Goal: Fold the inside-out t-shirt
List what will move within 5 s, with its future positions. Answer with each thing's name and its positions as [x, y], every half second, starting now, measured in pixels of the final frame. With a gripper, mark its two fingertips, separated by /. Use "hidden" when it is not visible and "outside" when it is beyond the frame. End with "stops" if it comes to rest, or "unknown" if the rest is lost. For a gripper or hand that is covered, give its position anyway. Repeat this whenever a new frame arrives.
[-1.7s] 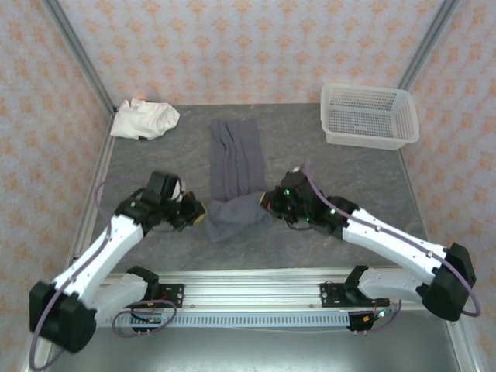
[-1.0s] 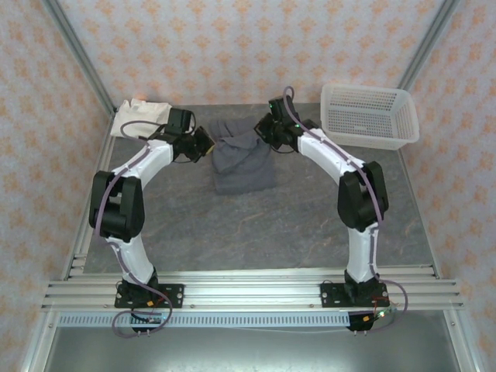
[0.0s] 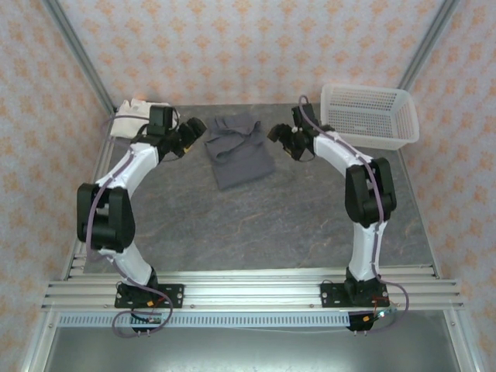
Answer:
dark grey t-shirt: [239, 152] [239, 155] [241, 171] [245, 201] stops
robot's left gripper: [191, 144]/[204, 130] [211, 183]/[219, 177] [217, 211]/[218, 211] [200, 215]/[214, 204] [216, 208]/[227, 199] [227, 184]/[229, 182] [215, 171]/[220, 164] [200, 160]/[209, 150] [221, 180]/[221, 180] [209, 173]/[218, 163] [198, 174]/[210, 164]
robot's right gripper: [271, 138]/[285, 150] [264, 163]/[266, 165] [269, 202]/[269, 202] [280, 194]/[294, 205] [264, 175]/[273, 183] [266, 177]/[268, 178] [267, 153]/[272, 160] [270, 159]/[273, 161] [261, 169]/[261, 169] [266, 156]/[267, 157] [270, 162]/[279, 166]

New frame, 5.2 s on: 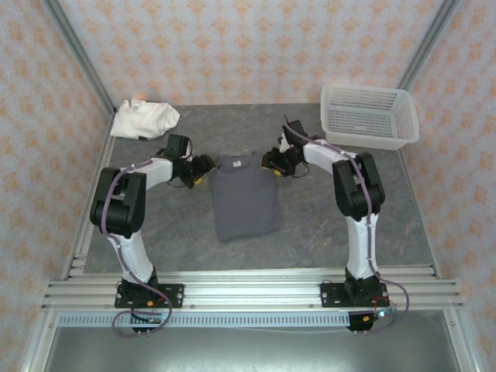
dark grey t-shirt: [246, 197] [246, 197] [247, 198] [247, 198] [248, 198] [243, 153] [241, 177] [240, 190] [242, 188] [244, 186] [245, 186]
robot's left gripper: [202, 179]/[214, 168] [222, 169]/[230, 161] [225, 169]/[234, 161] [226, 169]/[234, 162] [228, 169]/[231, 166] [226, 123]/[226, 122] [223, 166]/[224, 165] [217, 184]/[217, 184] [214, 180]/[217, 178] [193, 163]/[204, 159] [223, 178]/[224, 177]
robot's right gripper: [263, 167]/[272, 171] [249, 170]/[257, 174] [269, 165]/[280, 170] [260, 163]/[269, 168] [255, 165]/[256, 166] [258, 122]/[258, 122] [265, 166]/[265, 166] [259, 174]/[259, 174] [257, 172]/[258, 172] [274, 163]/[283, 167] [263, 181]/[265, 182]

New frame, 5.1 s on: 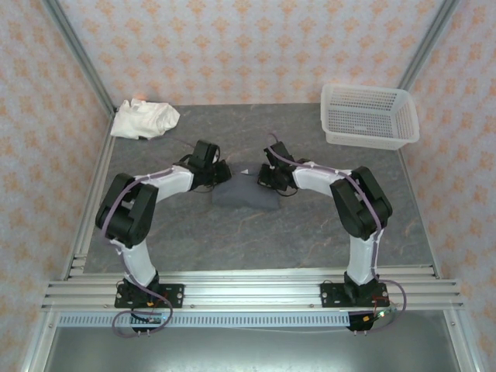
dark grey t-shirt: [245, 186] [245, 184] [242, 184] [230, 182] [220, 183] [219, 172] [204, 143] [158, 81] [150, 95] [152, 119] [150, 119]
robot's left gripper: [226, 174]/[228, 173] [207, 160]/[222, 154] [206, 209]/[221, 192] [213, 201]/[226, 182] [211, 198]/[220, 184] [217, 179]/[218, 179] [199, 140]/[200, 140] [153, 81]/[153, 80] [141, 87]/[142, 86] [148, 134]/[154, 124] [120, 104]/[124, 98]
robot's right gripper: [262, 180]/[264, 181] [269, 160]/[280, 166] [259, 179]/[271, 188] [245, 176]/[254, 185] [230, 185]/[238, 194] [242, 168]/[251, 177] [258, 164]/[268, 174] [261, 167]/[271, 177] [258, 160]/[269, 169] stops

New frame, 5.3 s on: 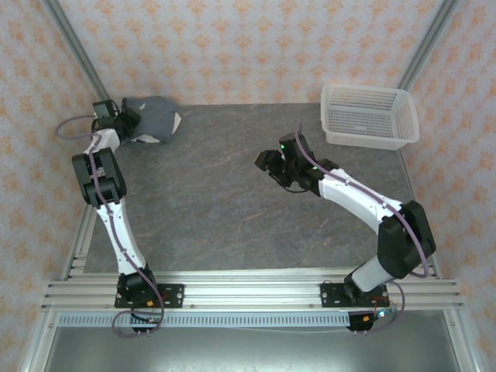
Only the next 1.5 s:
robot's left gripper: [130, 124]/[135, 116] [109, 104]/[125, 86] [127, 179]/[155, 168] [146, 185]/[172, 181]
robot's right gripper: [259, 162]/[270, 172] [324, 152]/[346, 168] [347, 178]/[373, 188] [343, 171]/[369, 181]

